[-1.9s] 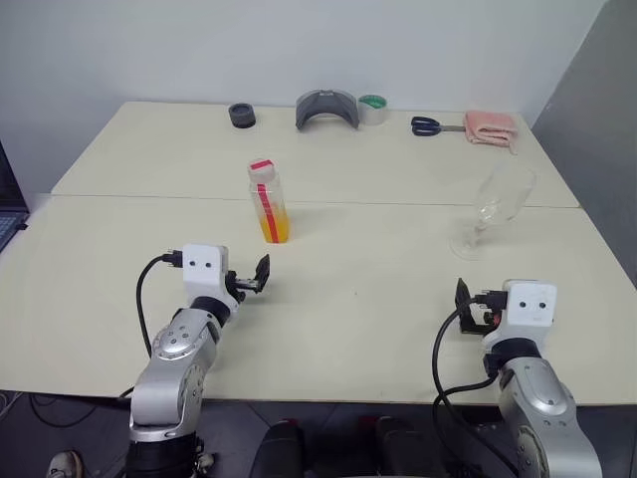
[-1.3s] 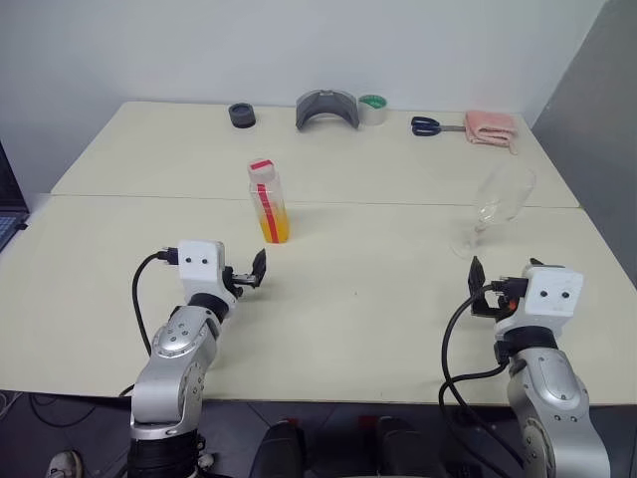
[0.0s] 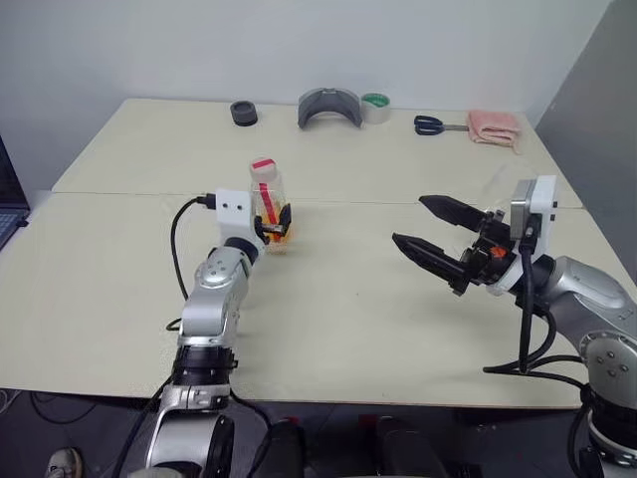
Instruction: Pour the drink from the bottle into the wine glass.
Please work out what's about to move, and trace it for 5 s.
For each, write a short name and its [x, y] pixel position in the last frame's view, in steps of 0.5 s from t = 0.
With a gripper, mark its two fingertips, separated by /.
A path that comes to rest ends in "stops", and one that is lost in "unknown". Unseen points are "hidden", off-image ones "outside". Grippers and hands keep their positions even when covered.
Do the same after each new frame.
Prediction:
clear bottle of orange drink: [269, 203] [269, 203] [269, 203] [276, 202] [289, 206] [353, 198] [363, 196] [357, 198] [347, 206] [342, 205] [349, 197]
white bottle cap with red stripe: [261, 169] [261, 169] [261, 169] [270, 167] [282, 170] [358, 157] [368, 154] [359, 149] [345, 156] [344, 161] [352, 156]
left gripper: [240, 201]/[289, 203] [244, 189]/[293, 191] [247, 181]/[297, 183] [257, 174]/[295, 176] [271, 178]/[305, 183] [376, 176]/[387, 195] [385, 173]/[395, 192] [381, 175]/[392, 195] [373, 185]/[383, 208] [369, 188]/[378, 209] [375, 181]/[384, 200]
right gripper: [392, 235]/[419, 198] [393, 234]/[422, 198] [396, 237]/[426, 201] [397, 236]/[427, 200] [381, 220]/[413, 183] [350, 157]/[384, 131] [350, 151]/[377, 132] [338, 148]/[355, 128] [322, 150]/[337, 125] [315, 148]/[351, 120] [312, 156]/[356, 129]

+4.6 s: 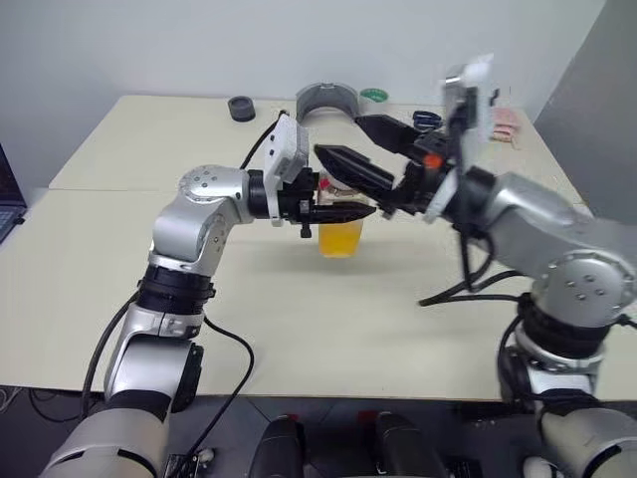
clear bottle of orange drink: [341, 204] [351, 195] [353, 193] [353, 201] [352, 214] [353, 216] [357, 219] [361, 222] [357, 233] [356, 220] [359, 212]
white bottle cap with red stripe: [344, 162] [354, 154] [358, 150] [359, 156] [357, 166] [357, 167] [363, 170] [369, 174] [364, 183] [362, 172] [366, 165]
left gripper: [368, 188]/[377, 209] [376, 179]/[385, 198] [376, 176]/[386, 195] [378, 183]/[388, 202] [380, 193]/[390, 214] [382, 194]/[392, 216] [387, 199]/[397, 222] [391, 204]/[402, 227] [387, 212]/[398, 235] [385, 200]/[395, 221] [387, 191]/[397, 212]
right gripper: [314, 147]/[354, 119] [312, 158]/[356, 131] [328, 152]/[366, 135] [340, 169]/[371, 140] [353, 193]/[376, 149] [340, 185]/[372, 136] [336, 181]/[358, 141] [333, 178]/[345, 146] [340, 207]/[334, 166] [335, 188]/[357, 144] [330, 163]/[372, 125]

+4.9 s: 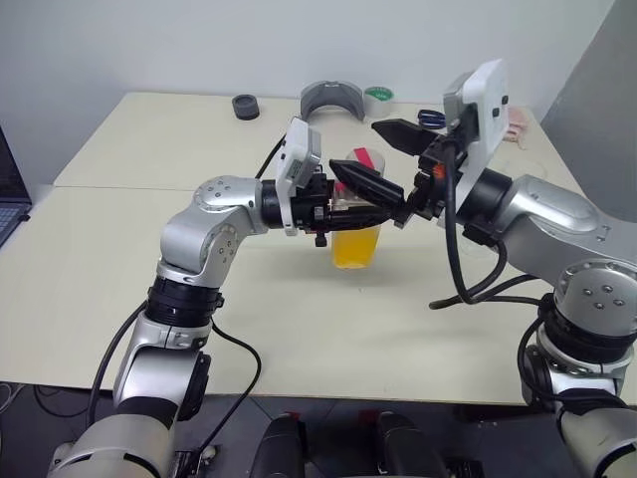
clear bottle of orange drink: [358, 212] [360, 212] [359, 212] [358, 212] [357, 213] [356, 213] [357, 213] [358, 213] [357, 213] [357, 202] [359, 199]
white bottle cap with red stripe: [365, 165] [367, 164] [366, 164] [366, 166] [365, 167] [364, 168] [365, 168] [366, 168] [366, 168] [364, 154] [367, 150]
right gripper: [328, 162]/[371, 124] [334, 165]/[376, 128] [340, 168]/[382, 133] [344, 172]/[385, 138] [348, 176]/[388, 142] [352, 177]/[392, 142] [356, 175]/[396, 141] [347, 177]/[385, 142] [338, 176]/[368, 146] [337, 159]/[362, 134] [342, 156]/[362, 130]

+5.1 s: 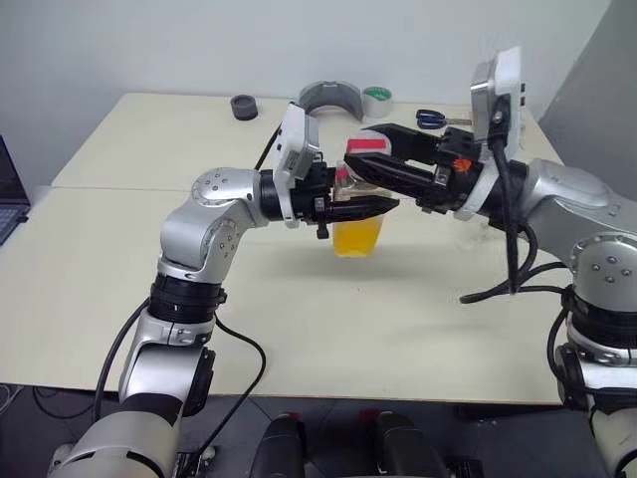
clear bottle of orange drink: [360, 199] [361, 220] [355, 224] [365, 218] [357, 211] [320, 195] [246, 179] [232, 191] [232, 198] stops
white bottle cap with red stripe: [368, 150] [402, 101] [447, 123] [473, 294] [460, 290] [463, 293] [469, 295] [468, 296] [465, 295] stops
left gripper: [389, 181]/[400, 202] [388, 202]/[398, 224] [381, 206]/[391, 228] [392, 199]/[403, 221] [383, 191]/[394, 212] [333, 173]/[351, 188] [231, 152]/[264, 157] [211, 164]/[246, 166] [205, 182]/[254, 184] [205, 235]/[252, 237] [249, 249]/[285, 265]
right gripper: [343, 156]/[362, 129] [377, 111]/[396, 78] [422, 129]/[450, 106] [459, 287]/[485, 285] [434, 271]/[468, 260] [402, 248]/[434, 214] [356, 225]/[380, 183] [340, 222]/[364, 180] [344, 227]/[370, 189] [384, 266]/[417, 245] [435, 264]/[470, 258]

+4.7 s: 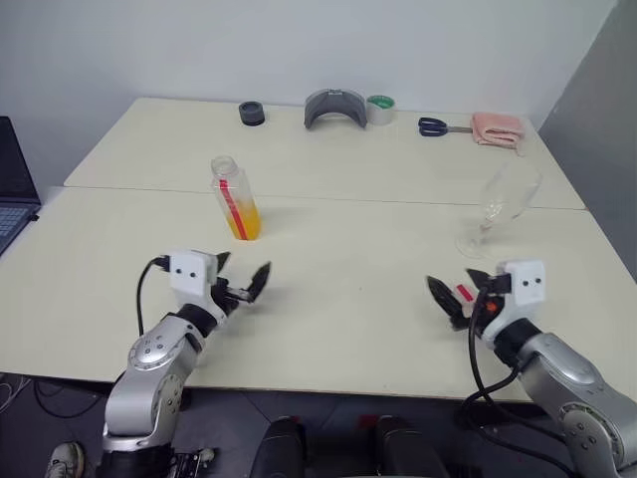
clear wine glass: [494, 209] [494, 209] [494, 209] [495, 205] [382, 203] [333, 208] [332, 212] [335, 212] stops
left gripper: [230, 252]/[271, 262] [262, 246]/[295, 268] [295, 241]/[319, 273] [320, 240]/[339, 283] [241, 298]/[280, 323] [201, 324]/[250, 342] [176, 295]/[225, 307] [173, 255]/[222, 263] [191, 225]/[241, 230] [209, 194]/[260, 198] [217, 180]/[250, 186]
right gripper: [426, 276]/[466, 269] [441, 256]/[473, 250] [455, 235]/[481, 231] [470, 218]/[484, 216] [362, 222]/[372, 218] [315, 239]/[332, 226] [337, 260]/[359, 233] [357, 269]/[378, 233] [363, 270]/[383, 230] [369, 271]/[387, 227] [372, 253]/[397, 211]

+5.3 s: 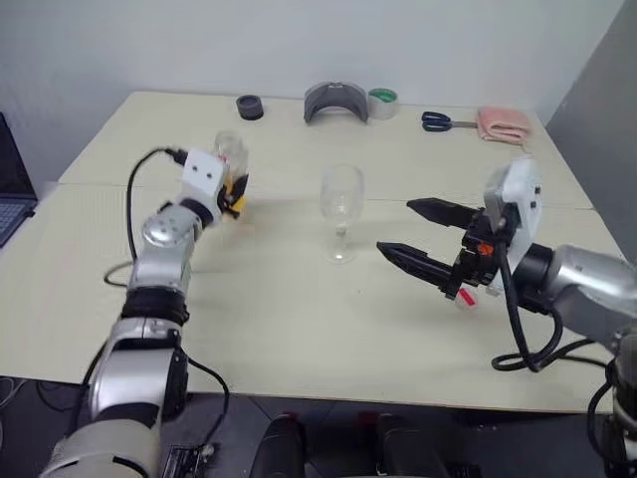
clear bottle of orange drink: [230, 174] [277, 144] [286, 144] [289, 135] [286, 130] [290, 126] [292, 121] [290, 119] [290, 116] [288, 127] [244, 134]
left gripper: [218, 162]/[248, 174] [280, 127]/[304, 153] [305, 122]/[310, 151] [313, 113]/[310, 143] [311, 108]/[303, 139] [310, 105]/[300, 135] [309, 100]/[295, 130] [308, 98]/[293, 127] [308, 95]/[292, 124] [311, 105]/[302, 135] [239, 125]/[265, 136]
right gripper: [376, 244]/[406, 203] [377, 219]/[414, 182] [377, 242]/[413, 207] [389, 260]/[423, 225] [399, 246]/[438, 213] [400, 244]/[440, 211] [398, 243]/[438, 211] [396, 245]/[436, 211] [395, 245]/[436, 211] [396, 244]/[437, 211] [387, 262]/[421, 224]

